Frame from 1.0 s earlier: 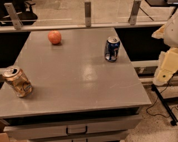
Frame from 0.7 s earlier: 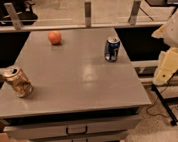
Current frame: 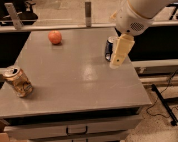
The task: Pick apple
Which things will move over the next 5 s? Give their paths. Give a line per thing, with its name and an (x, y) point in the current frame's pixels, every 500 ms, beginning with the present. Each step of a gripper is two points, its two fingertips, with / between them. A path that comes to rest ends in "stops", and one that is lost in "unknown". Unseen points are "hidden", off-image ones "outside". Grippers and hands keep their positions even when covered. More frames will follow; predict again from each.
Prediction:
robot gripper with yellow fingers: (114, 67)/(110, 18) (108, 64)/(107, 18) (90, 54)/(91, 14) (70, 47)/(76, 14) (59, 45)/(66, 15) (54, 44)/(63, 17) (49, 42)/(60, 21) (47, 42)/(58, 24) (47, 44)/(56, 27) (49, 42)/(55, 31) (50, 40)/(54, 31)

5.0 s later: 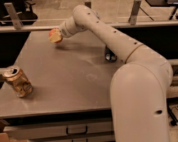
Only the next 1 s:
red apple: (56, 36) (58, 31) (62, 30)
robot gripper with yellow fingers: (50, 40)/(54, 31) (53, 37)/(57, 26) (58, 38)/(61, 25)

